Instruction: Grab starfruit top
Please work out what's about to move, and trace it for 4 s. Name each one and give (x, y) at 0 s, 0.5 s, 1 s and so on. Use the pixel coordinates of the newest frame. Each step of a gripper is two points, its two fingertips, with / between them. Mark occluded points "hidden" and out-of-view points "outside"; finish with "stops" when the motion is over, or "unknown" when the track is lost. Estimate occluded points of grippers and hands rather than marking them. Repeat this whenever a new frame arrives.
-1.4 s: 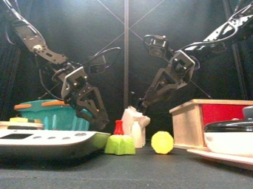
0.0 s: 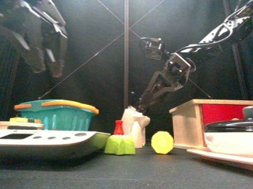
left gripper: (38, 72)/(57, 76) (12, 71)/(24, 80) outside outside outside outside outside outside outside
right gripper: (138, 110)/(141, 114) (135, 107)/(142, 113) (132, 105)/(143, 114) (131, 107)/(143, 115) (131, 108)/(142, 116) (131, 109)/(142, 117) (131, 111)/(141, 118) (131, 112)/(140, 118) (131, 113)/(140, 119)

